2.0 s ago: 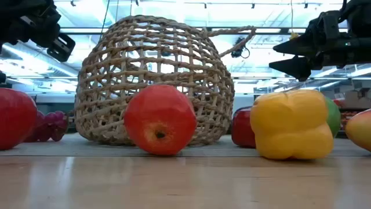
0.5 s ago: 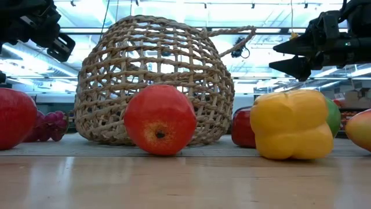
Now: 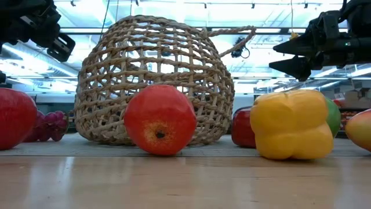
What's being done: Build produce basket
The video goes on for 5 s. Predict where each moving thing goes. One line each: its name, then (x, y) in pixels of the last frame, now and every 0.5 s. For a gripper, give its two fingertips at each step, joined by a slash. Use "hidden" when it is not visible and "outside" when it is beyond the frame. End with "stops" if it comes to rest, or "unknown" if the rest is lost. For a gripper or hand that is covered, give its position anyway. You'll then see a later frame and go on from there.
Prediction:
robot's left gripper: (62, 18)/(48, 5) (70, 9)/outside (67, 54)/(56, 42) (54, 68)/(43, 56) (55, 58)/(46, 47) (39, 64)/(16, 47) (28, 66)/outside (21, 73)/outside (16, 86)/outside (17, 83)/outside (16, 82)/outside

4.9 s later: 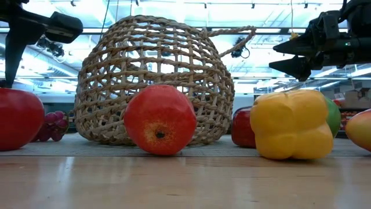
red apple: (10, 119) (12, 119) (12, 120) (31, 109) (81, 26) hidden hidden hidden hidden hidden hidden
robot's left gripper: (16, 82)/outside (12, 81)/(0, 81) (12, 89)/(8, 89) (35, 73)/(35, 73) (97, 4)/(97, 4) outside outside outside outside outside outside

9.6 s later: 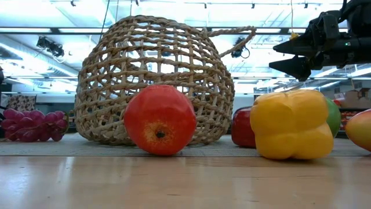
red apple: hidden hidden hidden hidden (183, 2) (185, 11) (187, 12) (184, 15) (180, 14) (177, 17) (172, 19)
robot's left gripper: outside outside outside outside outside outside (182, 1)/(182, 1) (179, 7)/(180, 7) (179, 2)/(179, 2) (180, 8)/(180, 8) (174, 8)/(174, 8)

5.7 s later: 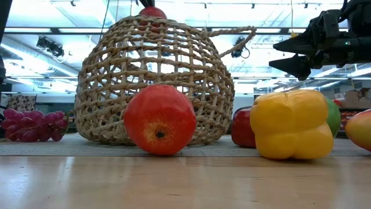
red apple: (153, 24) (152, 33) (165, 47) (178, 61) (185, 70) hidden hidden hidden hidden hidden hidden
robot's left gripper: (153, 16)/(154, 16) (152, 24)/(153, 24) (159, 33)/(159, 33) (171, 43)/(172, 43) (183, 72)/(184, 72) (177, 88)/(178, 88) (174, 88)/(179, 88) (179, 66)/(187, 65) (166, 23)/(169, 22) outside outside

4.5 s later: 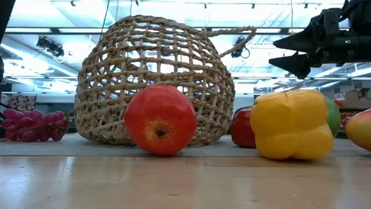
red pomegranate: (160, 120) (160, 120) (160, 120) (160, 120) (160, 120) (160, 120) (159, 120) (156, 120) (161, 120) (173, 121) (177, 120)
robot's left gripper: outside outside outside (171, 1)/(96, 5) (193, 56)/(119, 66) (205, 65)/(144, 76) (185, 97)/(127, 103) (186, 105)/(132, 114) (180, 102)/(122, 111) (181, 104)/(131, 113) (181, 106)/(138, 113)

